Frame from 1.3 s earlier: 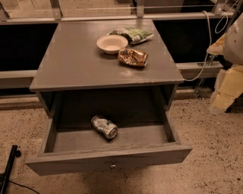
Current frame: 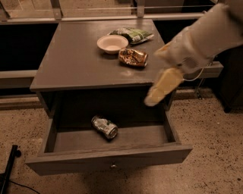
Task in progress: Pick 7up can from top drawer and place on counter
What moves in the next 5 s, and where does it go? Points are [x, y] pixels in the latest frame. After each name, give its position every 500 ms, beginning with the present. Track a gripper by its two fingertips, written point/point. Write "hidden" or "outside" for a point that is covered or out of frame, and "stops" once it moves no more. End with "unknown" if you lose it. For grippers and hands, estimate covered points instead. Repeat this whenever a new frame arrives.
silver-green 7up can: [104, 127] [104, 127] [104, 127] [104, 127] [104, 127] [104, 127] [104, 127] [104, 127] [103, 127] [100, 121] [103, 99]
robot gripper with yellow fingers: [148, 103]/[154, 54] [132, 113]/[138, 63] [116, 122]/[122, 73] [102, 142]/[115, 98] [92, 138]/[112, 100] [93, 136]/[112, 103] [95, 135]/[112, 106] [98, 132]/[110, 112] [99, 131]/[107, 117] [97, 126]/[105, 112] [99, 106]/[106, 89]

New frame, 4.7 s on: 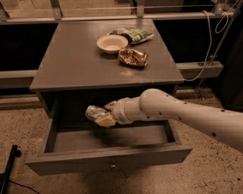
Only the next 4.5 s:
silver-green 7up can: [99, 116] [106, 90] [113, 64] [94, 60] [74, 56] [61, 55] [58, 62] [55, 68] [54, 71] [54, 71]
robot gripper with yellow fingers: [96, 121]/[104, 106] [103, 98]/[107, 80] [112, 74]/[113, 50] [93, 69]/[93, 48] [75, 63]/[73, 45] [62, 63]/[60, 45] [61, 72]/[59, 51] [59, 81]/[58, 56] [60, 88]/[58, 53] [63, 87]/[62, 50]

